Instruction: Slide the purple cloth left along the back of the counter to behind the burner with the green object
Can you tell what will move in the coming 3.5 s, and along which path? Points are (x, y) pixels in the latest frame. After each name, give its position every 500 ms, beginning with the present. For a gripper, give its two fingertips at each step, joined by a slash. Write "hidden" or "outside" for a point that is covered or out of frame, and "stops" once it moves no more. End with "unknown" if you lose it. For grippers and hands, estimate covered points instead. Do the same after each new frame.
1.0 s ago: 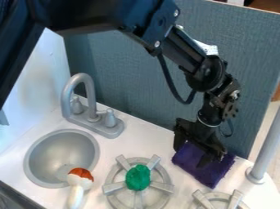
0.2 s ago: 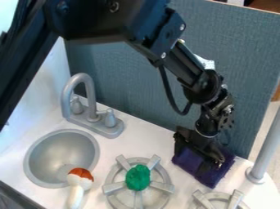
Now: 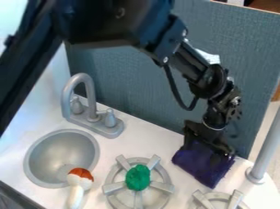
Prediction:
purple cloth: (203, 162) (203, 162) (198, 159) (189, 153) (164, 144) (145, 143) (143, 142) (141, 142)
black robot gripper: (186, 149)/(211, 166) (191, 155)/(215, 171) (186, 154)/(208, 170) (177, 147)/(199, 163) (152, 140)/(175, 154) (125, 140)/(149, 151) (110, 142)/(135, 152) (94, 143)/(121, 153)

